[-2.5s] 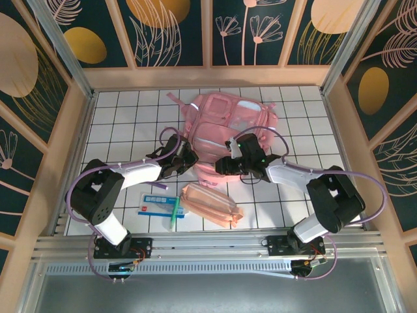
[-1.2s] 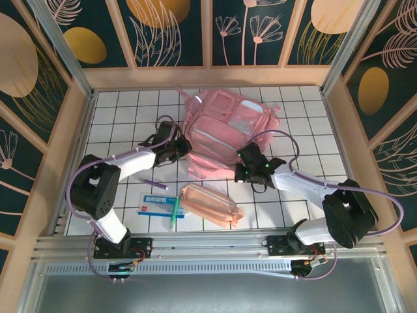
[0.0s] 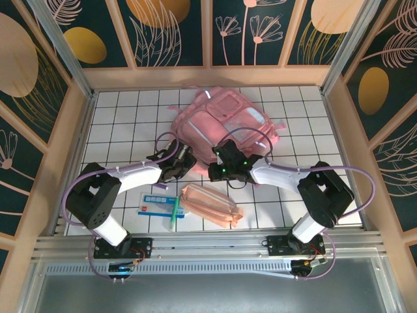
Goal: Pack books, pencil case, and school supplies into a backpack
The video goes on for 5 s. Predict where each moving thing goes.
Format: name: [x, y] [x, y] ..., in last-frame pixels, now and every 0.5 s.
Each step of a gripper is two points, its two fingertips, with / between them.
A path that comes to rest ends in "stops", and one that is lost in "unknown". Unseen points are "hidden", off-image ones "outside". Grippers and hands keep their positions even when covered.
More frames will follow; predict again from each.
robot's left gripper: [180, 160]/[184, 155] [169, 154]/[169, 154] [174, 154]/[177, 152] [182, 160]/[192, 157] [176, 137]/[187, 129] [184, 137]/[193, 129] [192, 131]/[192, 131] [191, 125]/[191, 125] stops
robot's right gripper: [209, 172]/[210, 172] [230, 172]/[230, 172] [246, 162]/[247, 162] [240, 142]/[249, 141] [239, 143]/[251, 142] [243, 144]/[256, 143] [243, 148]/[255, 147] [247, 152]/[259, 150] [251, 153]/[258, 148] [252, 154]/[253, 154] [249, 159]/[249, 159]

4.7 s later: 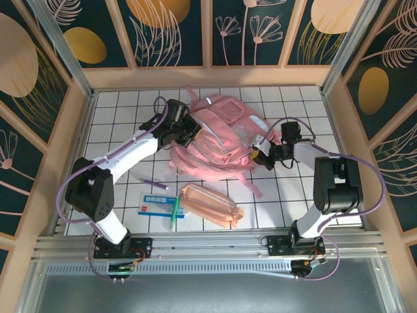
robot's right gripper: [251, 157]/[251, 157] [247, 159]/[247, 159] [247, 162]/[248, 160] [248, 158]/[248, 158] [245, 151]/[245, 151] [240, 160]/[240, 160] [240, 162]/[240, 162] [205, 172]/[205, 172] [196, 161]/[201, 160] [215, 157]/[229, 136] [217, 167]/[222, 144]

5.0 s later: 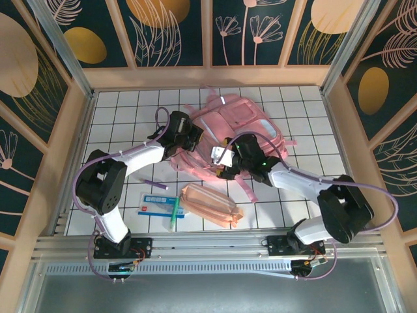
robot's left gripper: [195, 128]/[195, 128] [195, 128]/[195, 128] [191, 123]/[198, 117] [204, 149]/[213, 149] [210, 150]/[217, 151] [210, 144]/[210, 144] [204, 149]/[214, 151] [210, 151]/[214, 152] [202, 146]/[202, 146] [191, 145]/[192, 145] [204, 148]/[204, 148]
robot's right gripper: [218, 167]/[222, 144] [218, 162]/[221, 149] [223, 151]/[223, 151] [223, 149]/[223, 149] [224, 148]/[224, 148] [224, 148]/[224, 148] [224, 149]/[224, 148] [224, 149]/[224, 149] [227, 147]/[227, 147] [226, 152]/[229, 145] [222, 150]/[227, 140]

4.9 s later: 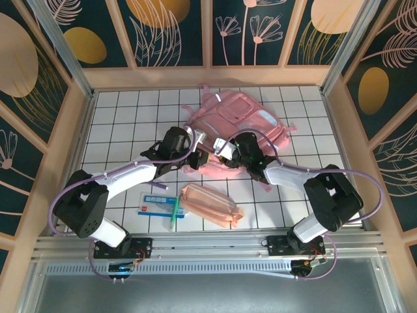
pink backpack: [233, 134] [233, 134] [240, 136] [241, 135] [242, 136] [242, 137] [242, 138] [242, 137] [244, 137] [243, 139] [238, 141]
robot's left gripper: [203, 149]/[203, 149] [201, 142]/[201, 142] [191, 137]/[191, 137] [203, 150]/[209, 152] [204, 146]/[212, 151] [211, 143]/[218, 149] [216, 142]/[222, 148] [212, 142]/[219, 148] [215, 142]/[216, 143] [207, 144]/[207, 144] [189, 141]/[189, 141]
robot's right gripper: [222, 152]/[226, 141] [222, 144]/[222, 143] [240, 147]/[242, 137] [225, 152]/[227, 140] [228, 146]/[229, 144] [230, 146]/[230, 144] [229, 147]/[230, 145] [230, 147]/[230, 145] [231, 146]/[232, 144] [231, 145]/[232, 143] [229, 149]/[230, 142]

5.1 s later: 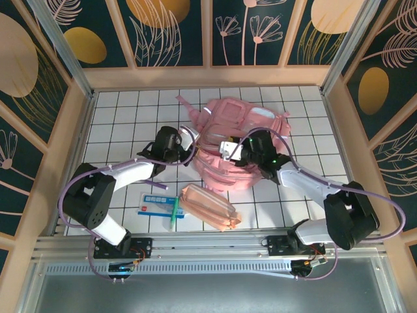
pink backpack: [237, 142] [237, 145] [237, 149] [238, 149] [237, 149] [236, 149] [235, 148] [234, 148] [222, 138] [214, 134] [212, 134]
robot's left gripper: [191, 142]/[191, 142] [201, 139]/[201, 139] [190, 133]/[190, 134] [192, 127]/[192, 127] [181, 126]/[191, 130] [189, 130]/[199, 150] [204, 122]/[210, 141] [216, 127]/[216, 129] [200, 114]/[201, 116] [187, 111]/[189, 113] [185, 114]/[188, 115]
robot's right gripper: [227, 149]/[228, 140] [223, 141]/[223, 140] [225, 147]/[225, 145] [227, 147]/[227, 145] [228, 146]/[228, 144] [225, 144]/[225, 142] [223, 145]/[223, 144] [220, 146]/[224, 134] [220, 168]/[225, 153] [209, 223]/[206, 210] [205, 223]/[205, 207]

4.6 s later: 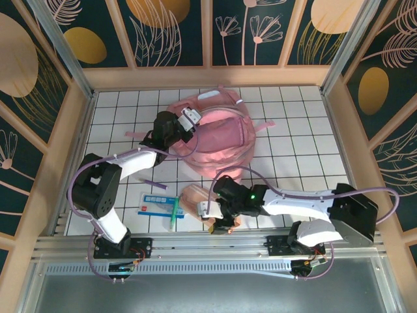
peach pencil case: [209, 209] [208, 207] [211, 174] [214, 142] [211, 132] [211, 127] [211, 128] [210, 129] hidden [200, 119] [199, 119]
robot's right gripper: [208, 228]/[205, 214] [204, 221]/[205, 208] [207, 191]/[207, 191] [210, 139]/[210, 139] [213, 121]/[213, 122] [212, 112]/[216, 121] [224, 118]/[231, 126] [208, 125]/[208, 125] [201, 116]/[204, 121] [206, 144]/[214, 144] [191, 212]/[189, 199]

